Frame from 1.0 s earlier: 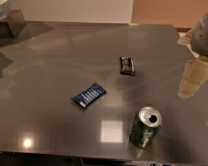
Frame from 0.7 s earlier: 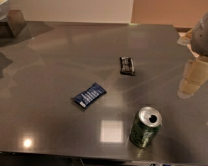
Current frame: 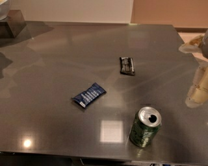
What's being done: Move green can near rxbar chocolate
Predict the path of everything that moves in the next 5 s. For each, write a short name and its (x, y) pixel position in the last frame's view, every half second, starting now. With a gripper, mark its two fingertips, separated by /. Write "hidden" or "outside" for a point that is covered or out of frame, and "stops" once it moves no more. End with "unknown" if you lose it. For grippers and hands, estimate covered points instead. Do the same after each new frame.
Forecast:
green soda can: (146, 127) (146, 127) (146, 127) (146, 127) (145, 127) (145, 123) (146, 109) (145, 93) (142, 76) (144, 69) (147, 67)
robot gripper: (179, 49)/(189, 106) (171, 62)/(188, 125) (158, 76)/(176, 144) (146, 86)/(164, 155) (139, 99)/(153, 150) (137, 105)/(144, 137) (140, 92)/(144, 119) (142, 77)/(143, 101) (142, 61)/(139, 80) (145, 55)/(141, 73) (148, 54)/(143, 70)

